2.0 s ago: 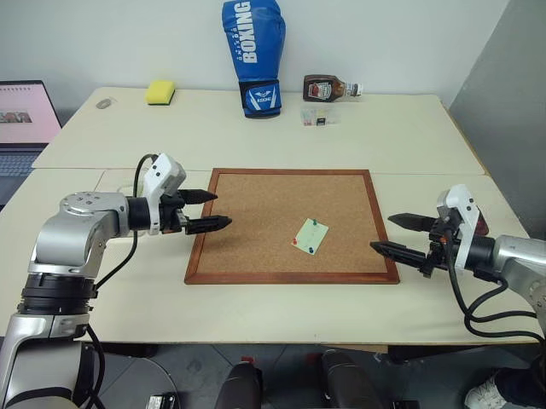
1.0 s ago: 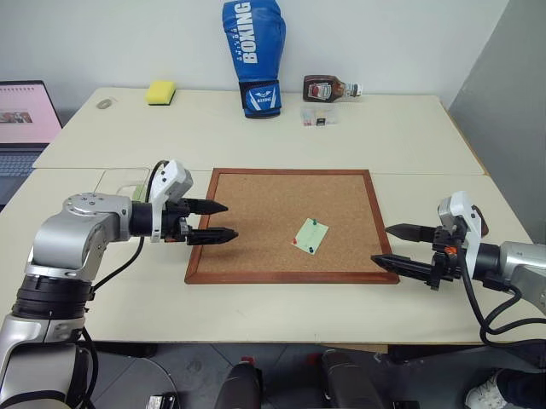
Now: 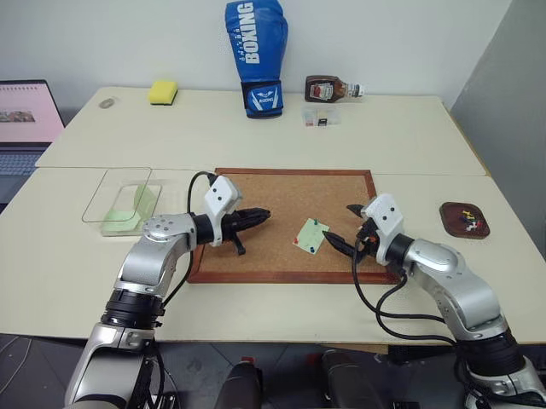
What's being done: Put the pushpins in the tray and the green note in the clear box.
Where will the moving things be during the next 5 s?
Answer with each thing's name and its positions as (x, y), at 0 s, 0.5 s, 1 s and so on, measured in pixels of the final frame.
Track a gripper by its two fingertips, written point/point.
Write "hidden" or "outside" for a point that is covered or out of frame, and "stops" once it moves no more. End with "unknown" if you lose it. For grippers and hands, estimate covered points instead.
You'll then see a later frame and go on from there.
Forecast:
left gripper: (270, 211)/(271, 215) (275, 228)/(276, 230) (277, 231)/(278, 233) stops
right gripper: (346, 206)/(322, 231) (333, 205)/(309, 227) (321, 212)/(301, 230) (312, 218)/(303, 226) (312, 219)/(310, 222) (317, 204)/(314, 207) (344, 189)/(341, 192) (455, 193)/(451, 195) (461, 210)/(458, 212) (460, 210)/(456, 212) (470, 206)/(446, 210)

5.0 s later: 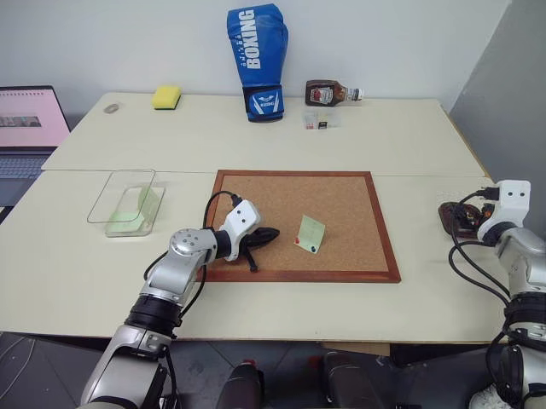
right gripper: (470, 206)/(446, 210) (479, 204)/(439, 204) (408, 204)/(379, 220) (341, 224)/(326, 252) (312, 237)/(300, 262) (307, 239)/(299, 254) (305, 243)/(305, 245) (308, 241)/(307, 244) (308, 225)/(307, 228) (396, 195)/(394, 198) (471, 201)/(468, 204)

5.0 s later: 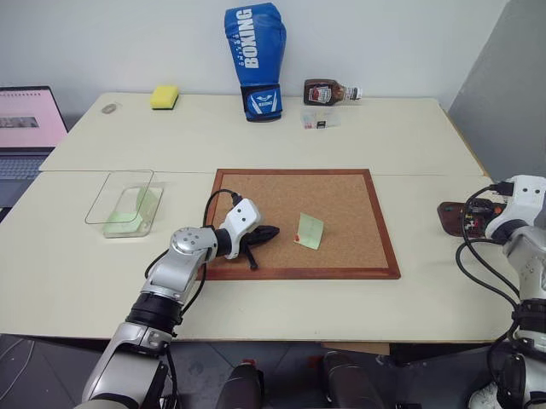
right gripper: (471, 201)/(468, 204) (463, 208)/(457, 211) (446, 208)/(431, 217) (398, 213)/(377, 232) (311, 222)/(299, 251) (299, 230)/(284, 254) (288, 225)/(275, 246) (289, 229)/(282, 240) (288, 233)/(288, 236) (296, 210)/(295, 213) (399, 176)/(397, 179)

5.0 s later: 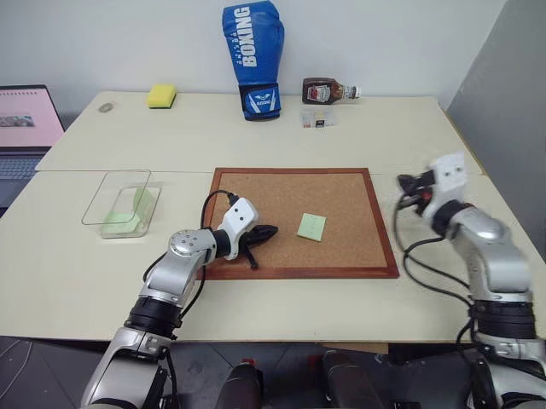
green paper note: (311, 227) (311, 227) (311, 227) (311, 227) (311, 227) (311, 227) (311, 227) (311, 227) (316, 216) (321, 205) (331, 190)
left gripper: (277, 228)/(278, 230) (277, 228)/(278, 231) (276, 228)/(276, 231) (276, 228)/(277, 231) (276, 228)/(276, 231) (276, 228)/(277, 231) (276, 228)/(277, 231) (276, 228)/(277, 231) (279, 224)/(281, 228) (281, 220)/(284, 225) (296, 190)/(293, 196)
right gripper: (399, 176)/(397, 179) (452, 192)/(449, 195) (453, 210)/(450, 212) (465, 204)/(445, 210) (446, 183)/(412, 195) (397, 200)/(373, 212) (349, 217)/(335, 229) (309, 232)/(305, 239) (313, 222)/(310, 228) (317, 213)/(316, 216) (328, 204)/(328, 207)

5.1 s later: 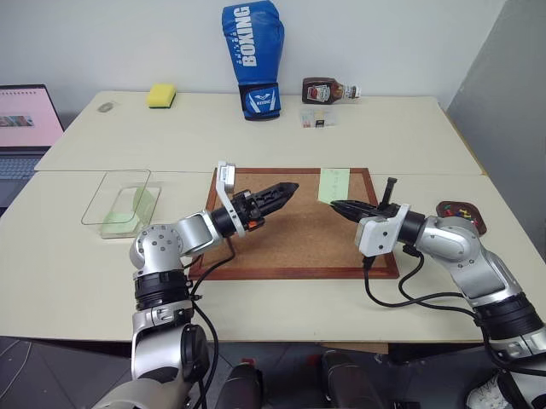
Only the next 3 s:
green paper note: (334, 187) (319, 191) (309, 186) (298, 181) (287, 176) (178, 166) (90, 163)
left gripper: (299, 184)/(295, 190) (322, 183)/(317, 191) (313, 181)/(309, 187) (301, 179)/(298, 183) (288, 176)/(287, 179) (179, 169)/(180, 171) (92, 169)/(95, 170)
right gripper: (330, 202)/(331, 205) (317, 206)/(317, 210) (320, 195)/(315, 209) (326, 182)/(315, 210) (333, 170)/(315, 210) (304, 161)/(283, 205) (278, 159)/(258, 204)

